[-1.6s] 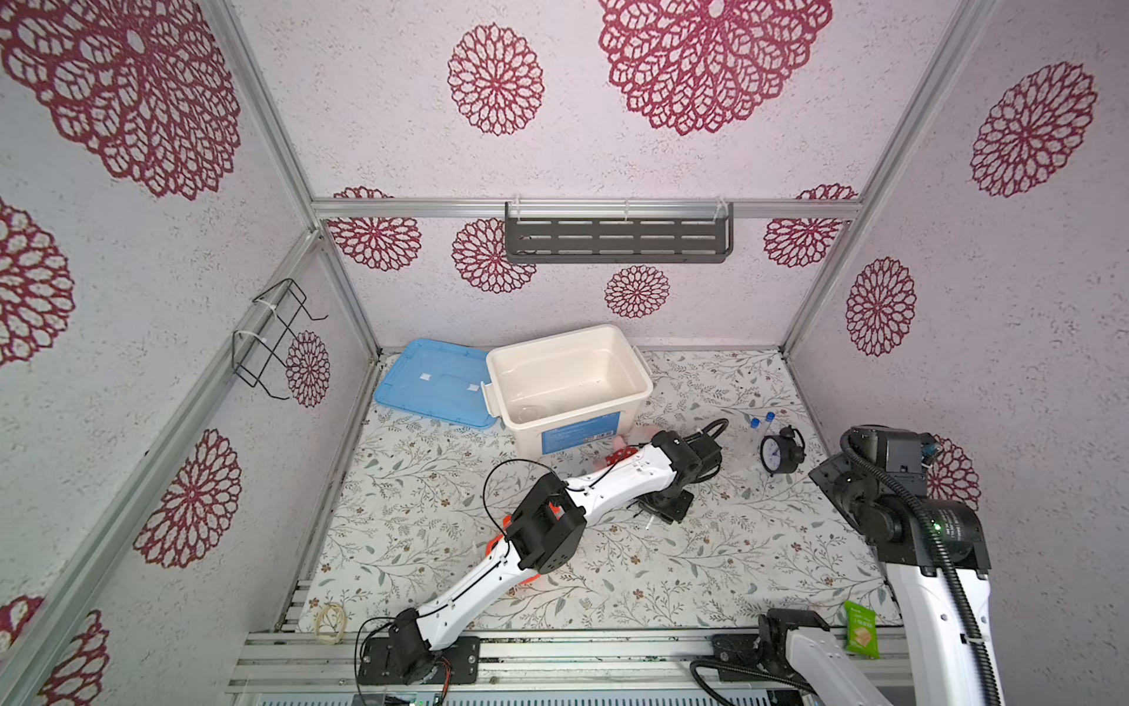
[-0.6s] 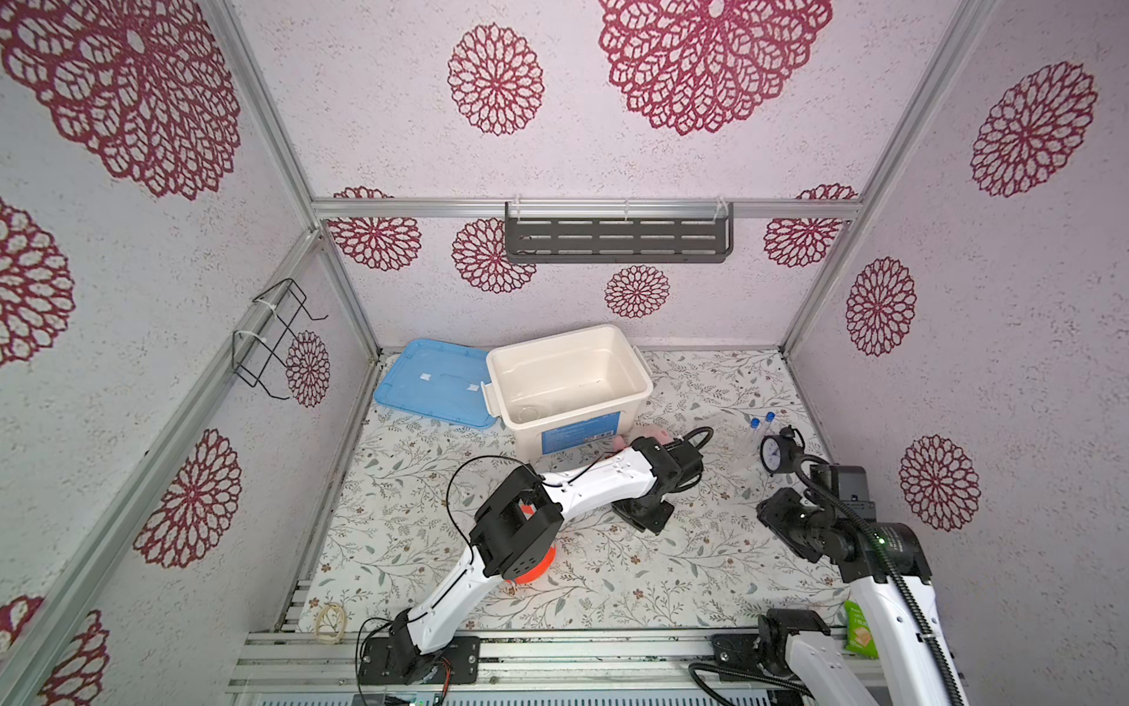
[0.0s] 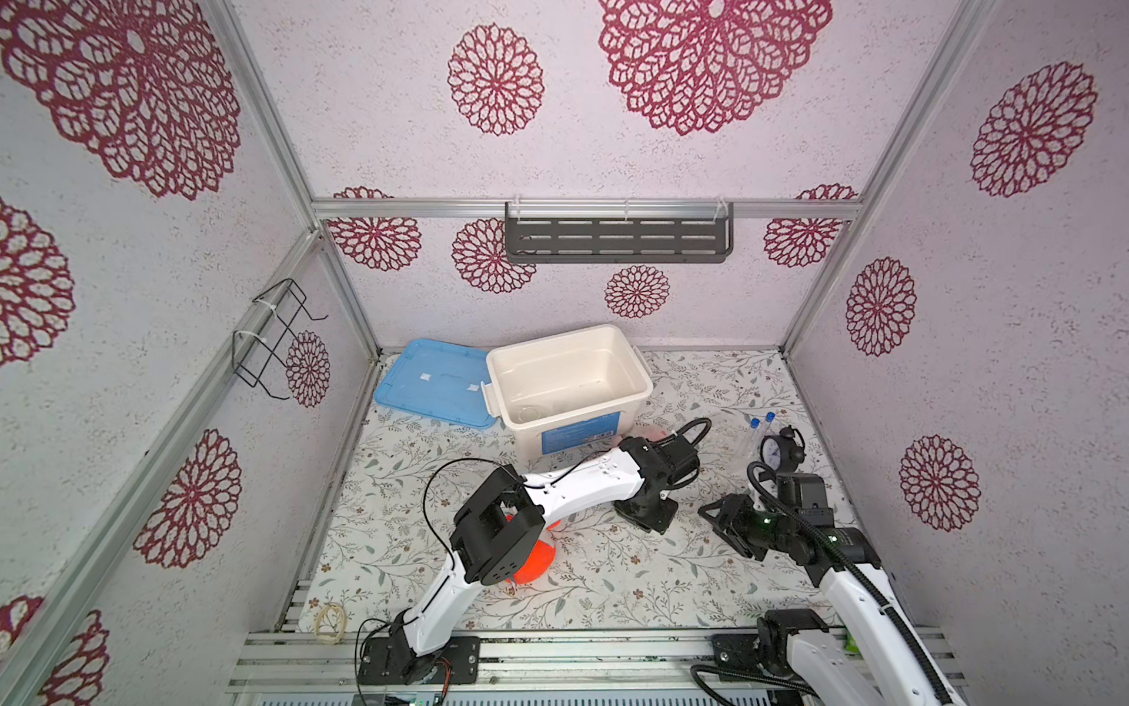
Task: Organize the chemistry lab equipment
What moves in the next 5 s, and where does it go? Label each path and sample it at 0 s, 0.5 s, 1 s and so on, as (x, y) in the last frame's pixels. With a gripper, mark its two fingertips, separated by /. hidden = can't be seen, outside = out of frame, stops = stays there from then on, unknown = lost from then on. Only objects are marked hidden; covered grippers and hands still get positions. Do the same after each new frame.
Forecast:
clear plastic pipette: (654, 514) (660, 510) (666, 507) (670, 497) (659, 451) (614, 390) (557, 380) (549, 397) (553, 405) (554, 406) hidden
robot's left gripper: (648, 526)/(650, 527) (659, 525)/(661, 526) (666, 521)/(668, 521) (668, 514)/(670, 515) (636, 485)/(656, 489) (499, 435)/(537, 423) (421, 461)/(466, 435) (418, 468)/(464, 442) (417, 469)/(465, 446) (420, 469)/(468, 448) (470, 440)/(516, 431)
robot's right gripper: (699, 512)/(712, 528) (672, 506)/(686, 519) (666, 495)/(675, 505) (667, 486)/(669, 488) (673, 445)/(674, 447) (624, 364)/(626, 366) (563, 349)/(564, 351) (564, 377)/(566, 379) (571, 382)/(574, 387) (568, 371)/(574, 381) (593, 330)/(604, 341)

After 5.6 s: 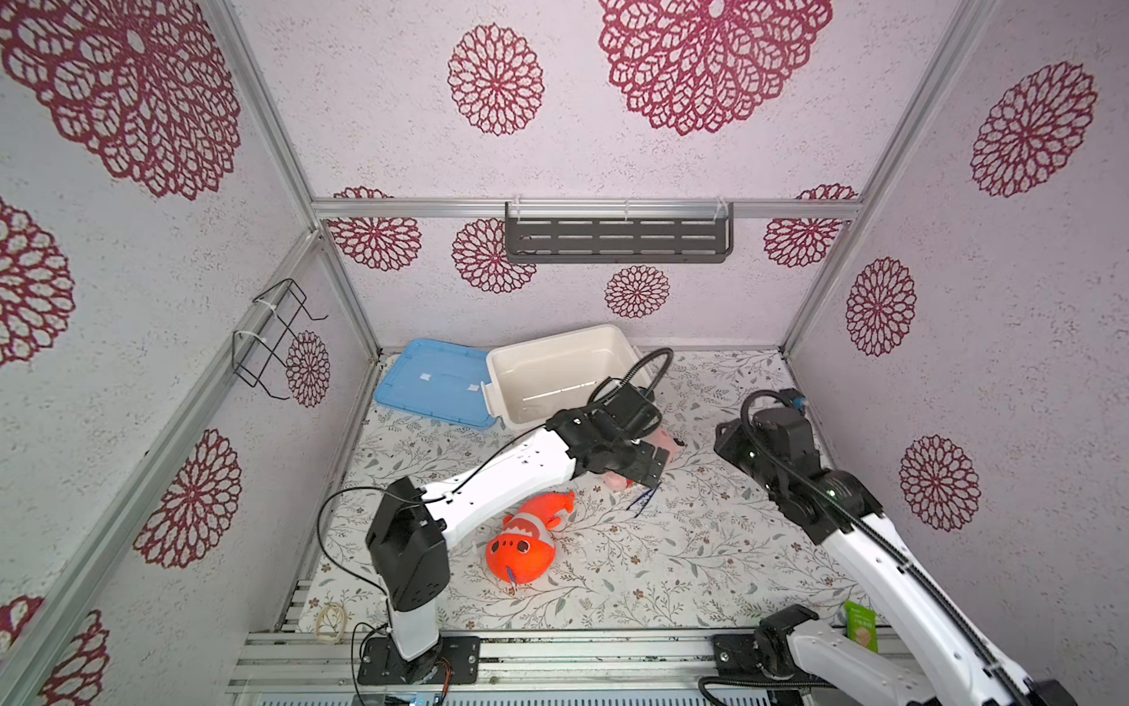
robot's left gripper: (616, 449)/(660, 468) (652, 480)/(687, 500) (635, 496)/(661, 511) (634, 502)/(656, 515) (643, 507)/(651, 511) (646, 502)/(651, 504) (641, 427)/(647, 429) (575, 389)/(580, 391) (555, 397)/(558, 399) (562, 392)/(566, 395) (559, 397)/(574, 406)
robot's right gripper: (717, 427)/(731, 437) (747, 467)/(762, 480) (748, 471)/(766, 485) (754, 471)/(772, 486) (757, 472)/(774, 487) (754, 473)/(772, 490) (748, 438)/(765, 457) (724, 399)/(736, 418) (716, 379)/(729, 398) (712, 373)/(726, 392) (696, 383)/(707, 404)

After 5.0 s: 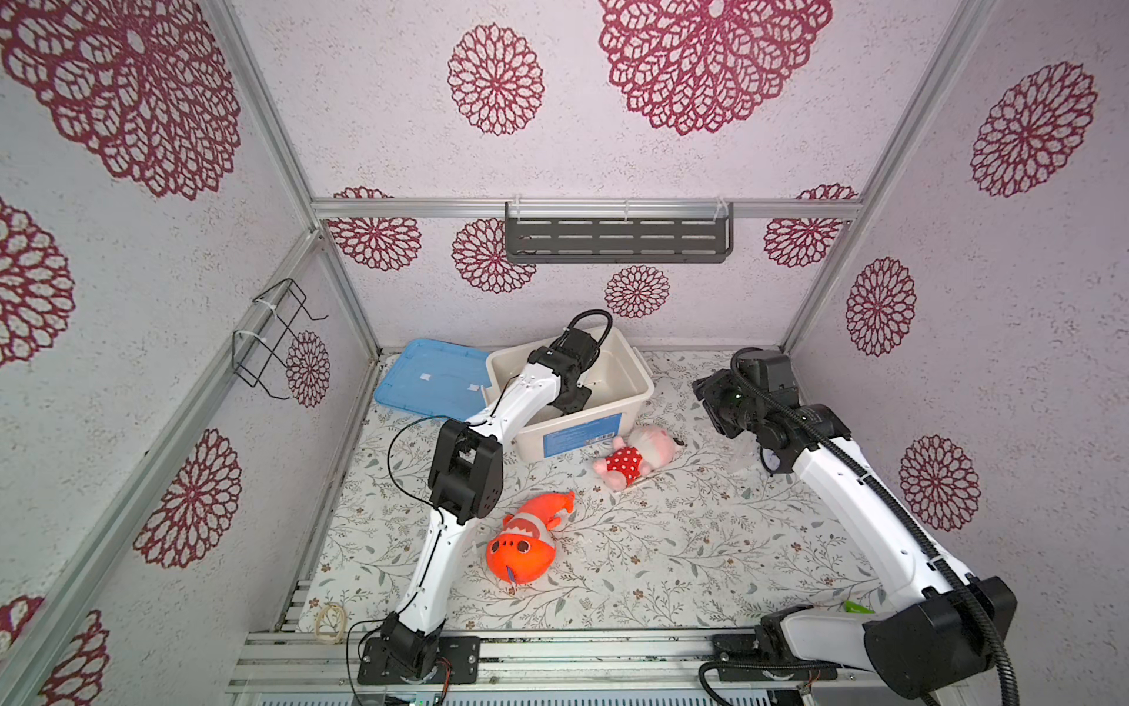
thin metal spatula: (642, 480) (642, 480) (642, 480) (642, 480) (642, 480) (642, 480) (641, 480) (646, 487) (654, 496) (667, 511) (680, 529)
robot's left gripper: (559, 397)/(574, 406) (548, 356)/(570, 365) (506, 370)/(533, 375) (462, 413)/(486, 413) (449, 434)/(471, 433) (444, 435)/(467, 433) (442, 437)/(465, 435) (441, 444)/(464, 442) stops
robot's right gripper: (696, 383)/(707, 404) (668, 411)/(679, 433) (665, 473)/(673, 490) (654, 482)/(659, 493) (653, 465)/(656, 473) (653, 469)/(657, 480) (645, 465)/(652, 479) (649, 475)/(656, 485) (657, 492)/(660, 495) (672, 508)/(673, 508) (686, 524)/(693, 528)

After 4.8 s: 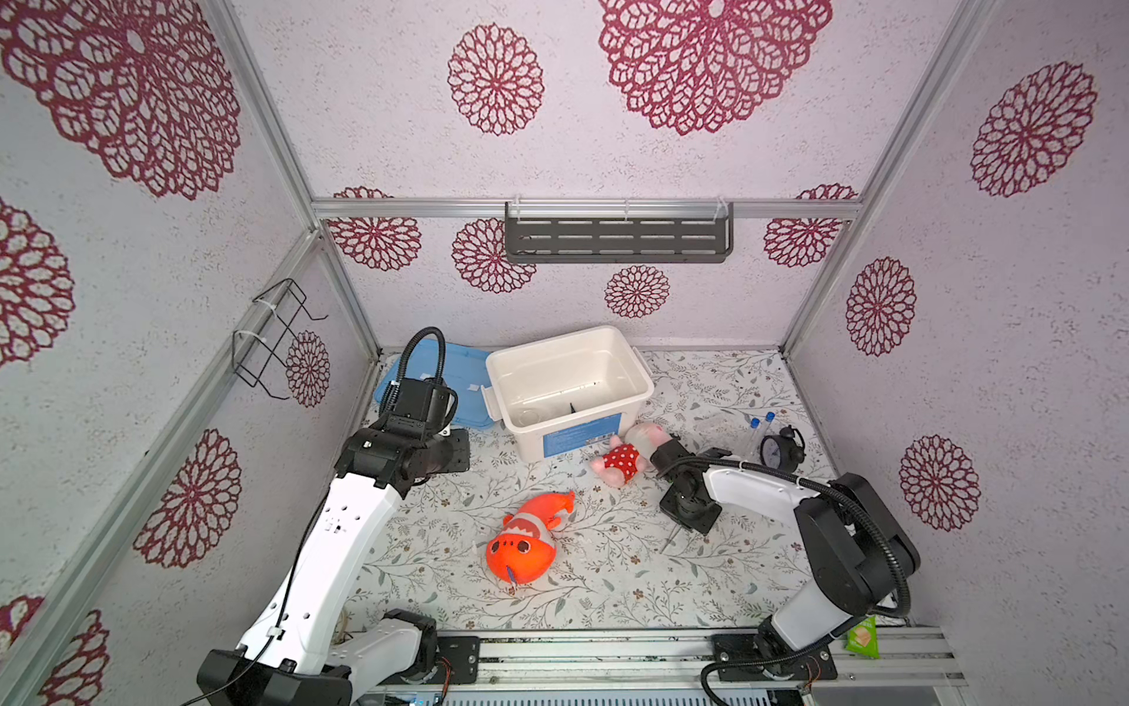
thin metal spatula: (679, 526) (681, 533) (682, 534) (682, 534) (673, 524) (657, 505) (641, 484) (612, 421) (583, 393) (586, 401) (586, 405)
robot's left gripper: (442, 450)/(465, 449) (443, 451)/(467, 449) (445, 459)/(468, 457) (444, 465)/(468, 463) (442, 468)/(466, 467) (450, 469)/(475, 468) (484, 453)/(512, 450) (480, 441)/(510, 438) (467, 447)/(500, 446) (464, 451)/(497, 450) (458, 451)/(495, 450)
robot's right gripper: (686, 522)/(687, 523) (687, 529)/(696, 535) (681, 527)/(698, 539) (679, 528)/(692, 537) (680, 525)/(684, 528) (669, 514)/(671, 515) (644, 471)/(645, 472) (609, 385)/(609, 385) (587, 381)/(587, 382) (592, 388)/(592, 389) (591, 385)/(596, 394)

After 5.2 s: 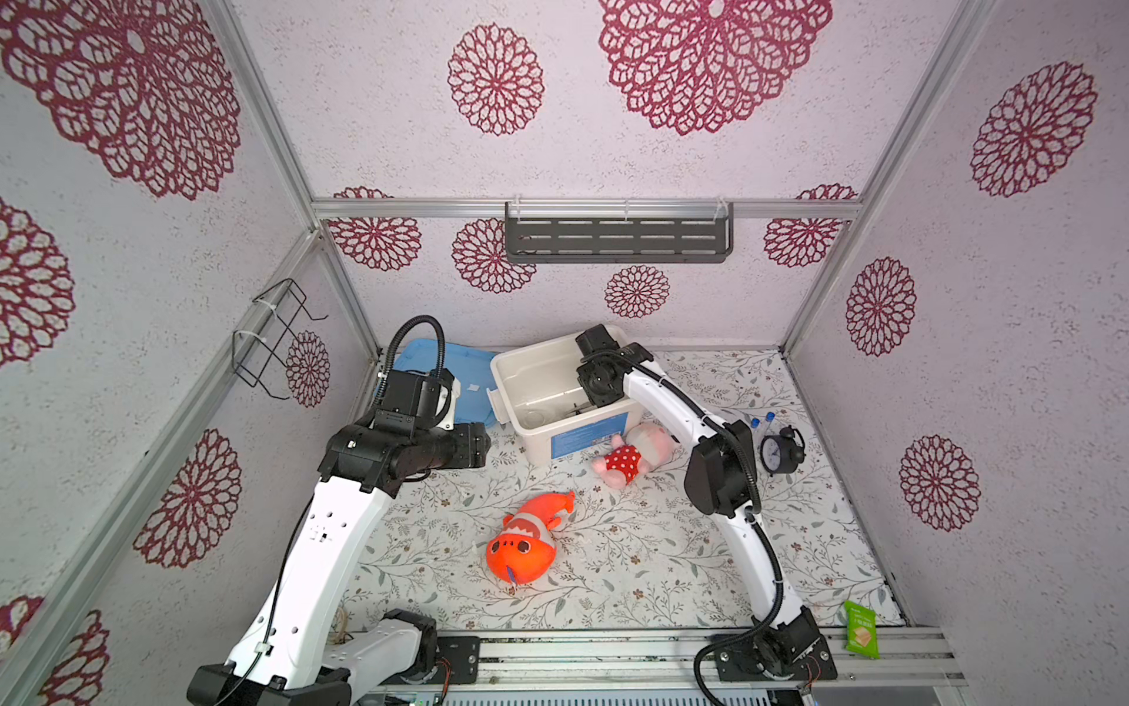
white plastic bin: (575, 394) (575, 394) (575, 394) (575, 394) (582, 387) (603, 373) (609, 374) stops
blue tweezers: (577, 411) (577, 411) (577, 411) (577, 411) (577, 411) hidden hidden (617, 394) stops
robot's left gripper: (451, 445)/(489, 443) (462, 428)/(497, 418) (479, 420)/(509, 403) (491, 418)/(516, 400) (498, 410)/(522, 391) (503, 394)/(527, 376) (484, 401)/(509, 382) (458, 418)/(484, 397) (461, 430)/(477, 418) (456, 437)/(470, 424) (464, 434)/(465, 433)
robot's right gripper: (590, 383)/(596, 393) (601, 345)/(609, 357) (647, 353)/(664, 359) (646, 373)/(660, 376) (650, 377)/(659, 379) (678, 384)/(684, 386) (687, 385)/(693, 386) (683, 387)/(694, 388) (695, 349)/(711, 352) (705, 338)/(722, 342) (701, 333)/(718, 337)

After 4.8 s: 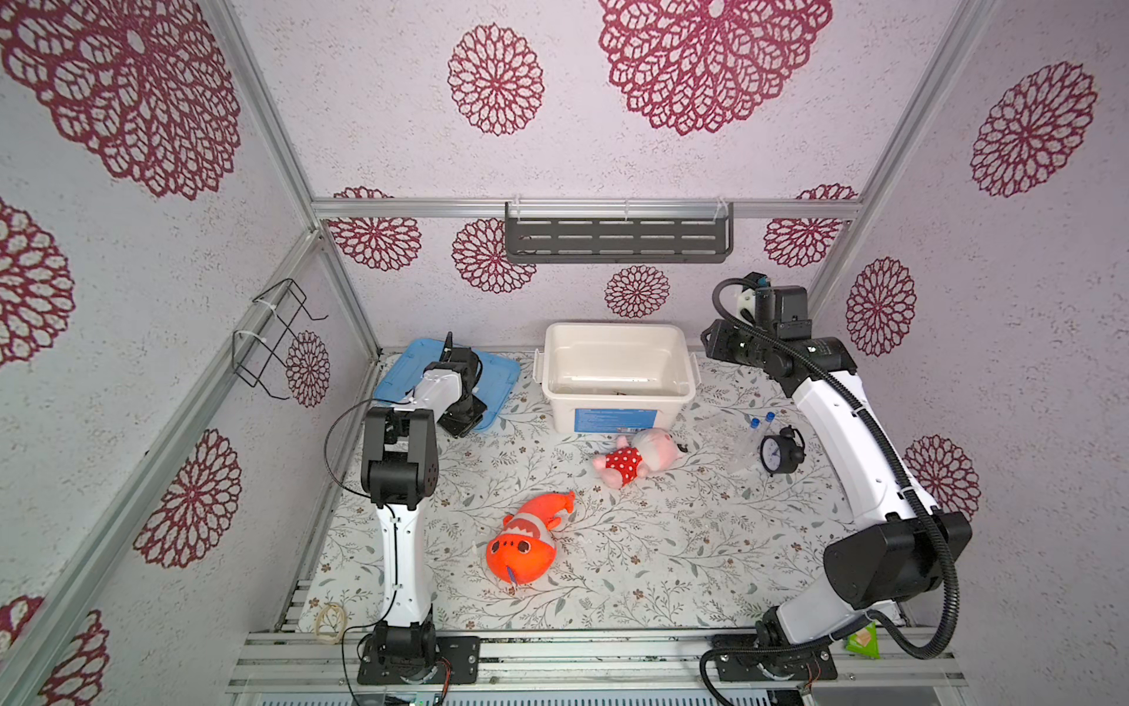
blue bin lid: (446, 383) (459, 387) (469, 391) (474, 403) (469, 398) (468, 411) (469, 426) (466, 434) (466, 450) (513, 405) (575, 355)
robot's left gripper: (462, 435)/(468, 429) (454, 442)/(455, 441) (448, 432)/(449, 430) (456, 450)/(456, 448) (451, 455)/(451, 454) (447, 465)/(448, 463) (448, 472)/(449, 470) (444, 484)/(445, 482) (415, 487)/(426, 451) (337, 467)/(357, 409) (421, 406)/(440, 363)
robot's right gripper: (703, 335)/(721, 339) (642, 341)/(659, 338) (544, 413)/(554, 391) (508, 454)/(506, 427) (497, 449)/(491, 425) (500, 450)/(494, 424) (495, 458)/(485, 434) (489, 453)/(484, 442) (494, 464)/(491, 459) (522, 419)/(524, 413) (624, 368)/(626, 363)

